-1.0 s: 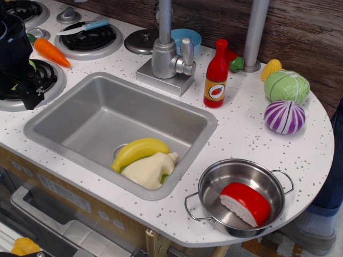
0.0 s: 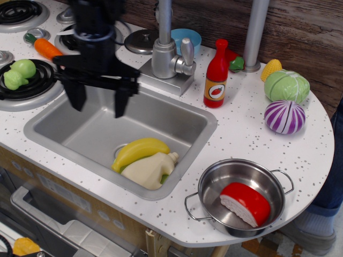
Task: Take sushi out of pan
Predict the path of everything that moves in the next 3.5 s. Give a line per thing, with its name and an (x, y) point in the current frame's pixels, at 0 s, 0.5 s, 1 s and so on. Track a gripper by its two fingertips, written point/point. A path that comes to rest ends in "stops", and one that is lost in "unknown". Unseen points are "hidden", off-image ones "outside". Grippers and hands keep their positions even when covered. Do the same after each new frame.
black robot gripper: (79, 111)/(118, 117) (131, 117)/(174, 118) (177, 133)/(219, 130) (206, 160)/(241, 148) (221, 179)/(250, 161) (230, 194)/(255, 173) (235, 207)/(259, 185) (234, 214)/(257, 192)

